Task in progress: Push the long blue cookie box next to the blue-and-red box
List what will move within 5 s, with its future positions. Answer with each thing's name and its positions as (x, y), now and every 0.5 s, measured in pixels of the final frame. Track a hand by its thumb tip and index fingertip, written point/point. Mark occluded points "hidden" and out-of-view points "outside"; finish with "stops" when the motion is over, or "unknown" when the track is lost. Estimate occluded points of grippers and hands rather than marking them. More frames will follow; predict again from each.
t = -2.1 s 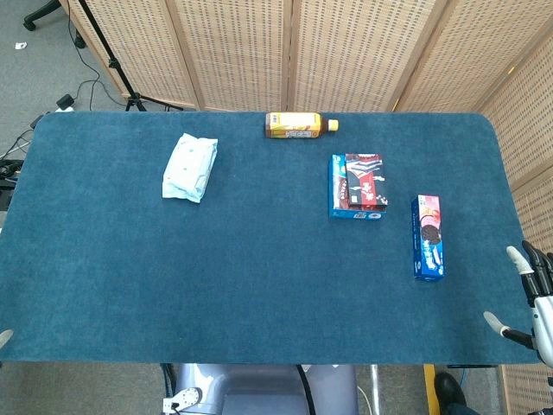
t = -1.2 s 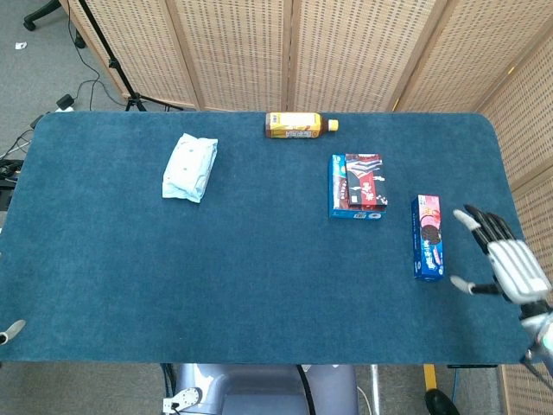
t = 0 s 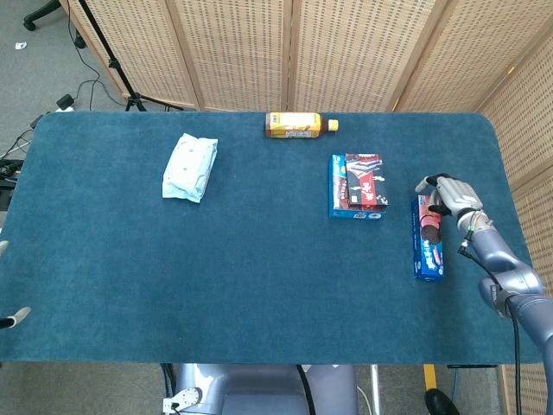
long blue and pink cookie box: (428, 238) (427, 253) (427, 274) (427, 308) (428, 312) (428, 312) (428, 312) (428, 312) (428, 312) (428, 312) (406, 306)
left robot hand: (29, 309)/(7, 242) (31, 310)/(11, 243) (34, 311)/(14, 244) (36, 311)/(17, 245) (38, 312)/(20, 245) (40, 312)/(23, 246) (40, 312)/(23, 246) (39, 313)/(22, 246) (41, 314)/(26, 246) stops
right robot hand: (431, 206)/(416, 190) (430, 221)/(414, 206) (433, 244)/(415, 227) (430, 278)/(406, 256) (454, 282)/(426, 247) (482, 296)/(451, 246) (455, 313)/(421, 271) (433, 315)/(397, 277) (450, 314)/(412, 275) (452, 314)/(422, 266) (422, 308)/(396, 258)

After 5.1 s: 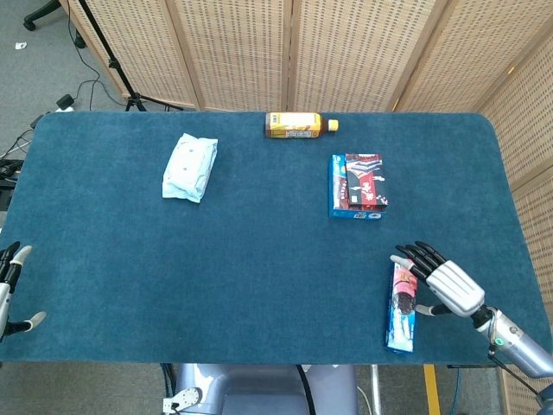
long blue and pink cookie box: (402, 305) (374, 294) (344, 286) (316, 281) (299, 280) (298, 280) (298, 280) (296, 277) (292, 270) (287, 258) (282, 246)
left robot hand: (45, 314)/(30, 247) (44, 314)/(29, 248) (43, 315)/(27, 248) (41, 314)/(25, 247) (39, 314)/(21, 246) (39, 313)/(22, 246) (40, 313)/(23, 246) (40, 313)/(24, 246) (40, 313)/(23, 246) (38, 313)/(21, 246) (36, 311)/(18, 245)
right robot hand: (416, 307)/(391, 257) (387, 294)/(361, 245) (357, 282)/(328, 236) (326, 274)/(297, 227) (304, 268)/(276, 220) (314, 294)/(280, 249) (323, 321)/(284, 280) (323, 318)/(286, 276) (315, 299)/(284, 253) (305, 280)/(280, 230) (295, 263)/(276, 211)

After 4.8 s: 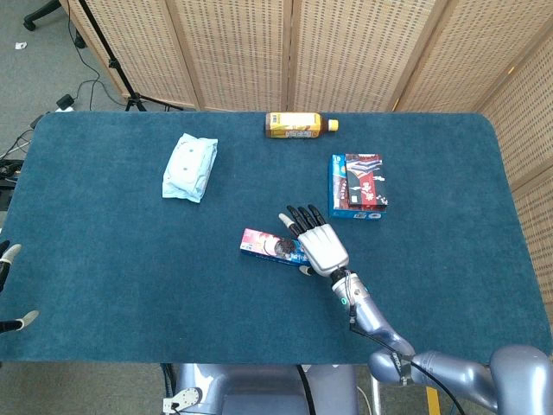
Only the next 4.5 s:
long blue and pink cookie box: (283, 249) (281, 242) (282, 225) (282, 225) (284, 214) (291, 199) (295, 192) stops
left robot hand: (37, 312)/(20, 246) (35, 310)/(16, 244) (34, 308)/(15, 241) (33, 306)/(13, 240) (30, 305)/(9, 240) (28, 303)/(6, 238) (27, 303)/(5, 238) (28, 303)/(6, 238) (31, 306)/(10, 240) (34, 309)/(14, 241)
right robot hand: (301, 267)/(280, 215) (286, 258)/(270, 204) (290, 235)/(278, 181) (275, 241)/(262, 188) (276, 225)/(269, 170) (286, 210)/(282, 155) (296, 200)/(294, 145) (299, 198)/(297, 143) (296, 204)/(290, 148) (298, 211)/(289, 153)

